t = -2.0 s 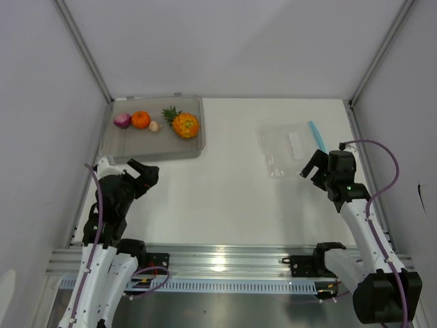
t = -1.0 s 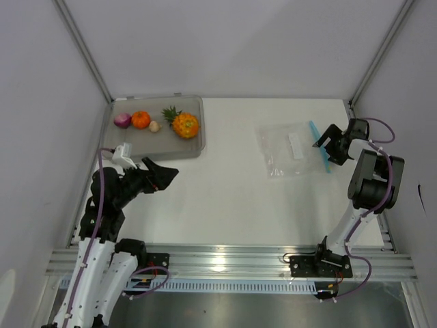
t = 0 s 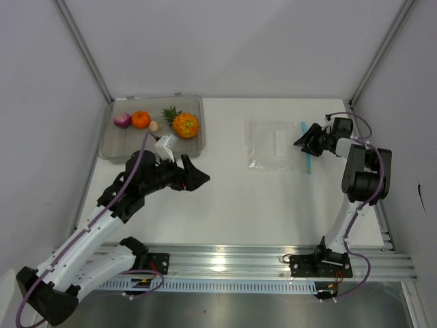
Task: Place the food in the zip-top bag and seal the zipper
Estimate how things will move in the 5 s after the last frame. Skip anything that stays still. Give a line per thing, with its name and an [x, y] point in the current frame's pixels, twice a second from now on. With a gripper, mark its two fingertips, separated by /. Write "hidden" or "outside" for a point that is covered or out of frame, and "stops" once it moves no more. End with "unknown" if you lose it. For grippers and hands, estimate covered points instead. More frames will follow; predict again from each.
clear zip-top bag with blue zipper: [279, 146] [278, 146] [276, 146] [268, 146] [261, 146] [246, 146] [233, 147] [225, 161] [224, 167] [222, 170] [221, 172]
robot's left gripper: [194, 174]/[209, 177] [199, 171]/[215, 174] [200, 170]/[216, 173] [201, 171]/[217, 174] [202, 171]/[218, 174] [205, 171]/[220, 175] [221, 167]/[235, 171] [219, 172]/[235, 176] [213, 170]/[229, 173] [215, 170]/[231, 174] [217, 172]/[235, 176]
robot's right gripper: [295, 144]/[302, 149] [308, 132]/[315, 138] [302, 138]/[308, 143] [299, 139]/[302, 141] [288, 139]/[290, 141] [267, 142]/[267, 142] [242, 132]/[242, 132] [232, 155]/[232, 155] [232, 152]/[232, 152] [230, 155]/[230, 155] [227, 158]/[227, 158]

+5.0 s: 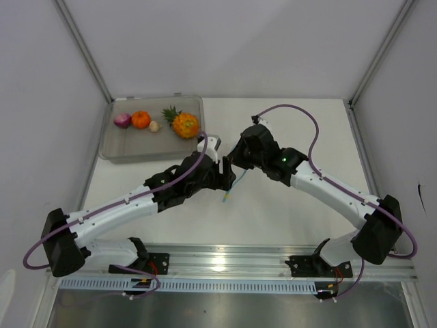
clear zip-top bag with blue zipper: [221, 172] [221, 171] [224, 170] [230, 174] [241, 174] [273, 168] [283, 170] [284, 167] [281, 165] stops
robot's left gripper: [216, 171]/[235, 176] [226, 174]/[226, 174] [227, 171]/[227, 171] [236, 172]/[236, 172] [242, 172]/[242, 172] [245, 164]/[245, 164] [248, 167]/[263, 170] [213, 115]/[235, 112] [174, 121]/[193, 108] [176, 130]/[191, 115] [178, 133]/[190, 116]
robot's right gripper: [227, 157]/[227, 157] [228, 158]/[228, 158] [235, 153]/[257, 160] [254, 159]/[269, 168] [261, 167]/[261, 167] [289, 148]/[289, 148] [292, 148]/[292, 148] [284, 143]/[284, 143] [276, 143]/[276, 143] stops

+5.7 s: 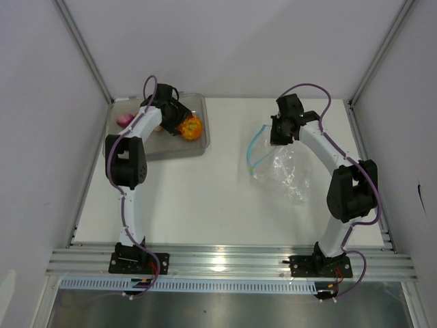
clear zip-top bag with blue zipper: [279, 164] [273, 169] [266, 174] [252, 185] [255, 186] [263, 184] [265, 182] [265, 181] [264, 184] [264, 187] [263, 188]
toy pineapple: [188, 126] [206, 129] [225, 133] [230, 144] [235, 150] [239, 154] [239, 158] [239, 161] [240, 164] [241, 167] [242, 168]
robot's left gripper: [182, 131]/[191, 118] [180, 136]/[191, 123] [214, 138]/[228, 131] [220, 154]/[238, 151] [221, 152]/[240, 151] [227, 159]/[245, 160] [225, 165]/[244, 166] [226, 164]/[245, 161] [232, 166]/[250, 167] [231, 168]/[250, 171] [232, 168]/[250, 172]
robot's right gripper: [273, 144]/[273, 144] [273, 152]/[273, 152] [261, 151]/[261, 151] [247, 161]/[247, 161] [246, 158]/[246, 158] [246, 149]/[246, 149] [246, 154]/[246, 154] [244, 152]/[244, 152] [246, 153]/[246, 153] stops

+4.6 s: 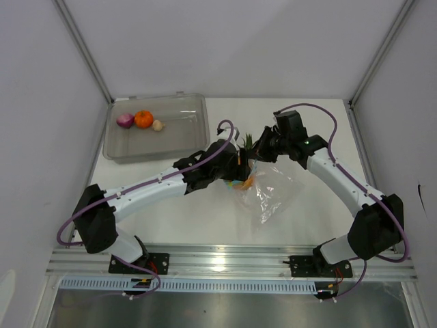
clear zip-top bag with blue zipper: [264, 188] [263, 189] [261, 189] [261, 192] [263, 196] [262, 199] [260, 203] [250, 198] [233, 188] [238, 185] [254, 185]
toy pineapple: [242, 167] [243, 168] [244, 168] [243, 169] [243, 169] [242, 170] [242, 171] [235, 165] [222, 154] [219, 157] [223, 167]
robot's left gripper: [231, 168]/[250, 171] [232, 167]/[250, 171] [233, 166]/[250, 171] [232, 165]/[249, 167] [232, 168]/[251, 168] [230, 172]/[248, 172] [231, 172]/[249, 172] [225, 167]/[244, 167] [203, 148]/[222, 144] [202, 161]/[222, 156] [205, 163]/[224, 158]
robot's right gripper: [247, 155]/[247, 155] [248, 155]/[248, 155] [250, 155]/[250, 155] [248, 150]/[250, 151] [248, 158]/[262, 162] [259, 166]/[270, 169] [263, 177]/[265, 177] [251, 159]/[251, 159] [242, 160]/[242, 160] [238, 163]/[238, 163] [232, 160]/[232, 160]

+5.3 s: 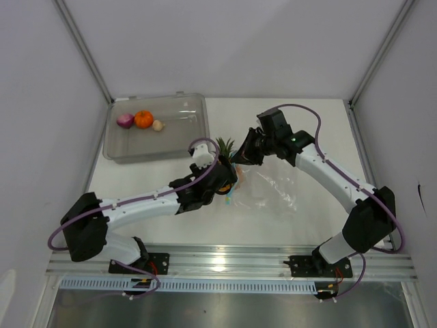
clear zip-top bag with blue zipper: [263, 184] [267, 186] [270, 189] [266, 180] [264, 176] [263, 176] [262, 175] [260, 172] [259, 170] [255, 163] [267, 167]
toy pineapple: [225, 172] [223, 167] [218, 157] [196, 134] [193, 127] [194, 133] [189, 138] [185, 138] stops
robot's left gripper: [215, 174]/[233, 167] [219, 178]/[237, 172] [204, 160]/[224, 159] [170, 125]/[188, 118] [182, 125]/[200, 121] [183, 133]/[200, 129] [179, 136]/[199, 131] [213, 151]/[232, 149] [233, 172]/[245, 173] [244, 151]/[244, 151] [244, 158]/[244, 158]
robot's right gripper: [231, 161]/[231, 161] [232, 164]/[232, 164] [261, 166]/[261, 166] [259, 160]/[259, 160] [258, 157]/[258, 157] [256, 158]/[256, 158] [255, 158]/[255, 158] [255, 155]/[255, 155] [256, 154]/[256, 154] [271, 149]/[271, 149] [299, 144]/[299, 144]

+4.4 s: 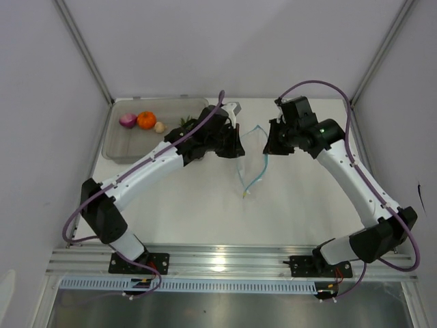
clear zip-top bag with blue zipper: [253, 163] [265, 167] [269, 171] [270, 176] [271, 181] stops
toy pineapple: [184, 138] [184, 138] [184, 138] [184, 138] [184, 138] [184, 138] [184, 138] [184, 138] [185, 140] [186, 152] [186, 152]
clear gray plastic tray: [156, 129] [156, 129] [156, 129] [156, 129] [156, 129] [156, 129] [156, 129] [156, 129] [157, 130] [159, 139] [159, 139]
purple onion: [128, 120] [128, 120] [128, 120] [128, 120] [128, 120] [128, 120] [128, 120] [128, 120] [129, 121] [138, 125] hidden
small orange pumpkin: [146, 120] [146, 120] [146, 120] [146, 120] hidden hidden hidden [146, 120] [147, 121] [156, 126] [156, 126]
garlic bulb: [160, 127] [160, 127] [160, 127] [160, 127] [160, 127] [160, 127] [160, 127] [160, 127] [161, 128] [167, 139] [167, 139]
robot's left gripper: [244, 153]/[244, 153] [243, 156]/[243, 156] [247, 165]/[250, 166] [238, 153]/[258, 158] [187, 115]/[209, 110] [175, 113]/[196, 108] [176, 130]/[196, 127] [177, 137]/[193, 134] [178, 136]/[192, 132] [180, 110]/[180, 110] [174, 135]/[191, 130]
robot's right gripper: [265, 151]/[265, 151] [297, 144]/[297, 144] [300, 149]/[300, 149] [291, 155]/[291, 155] [284, 156]/[284, 156] [281, 156]/[281, 156] [279, 156]/[279, 156] [278, 156]/[278, 156] [278, 158]/[278, 158] [275, 158]/[275, 158] [273, 158]/[273, 158]

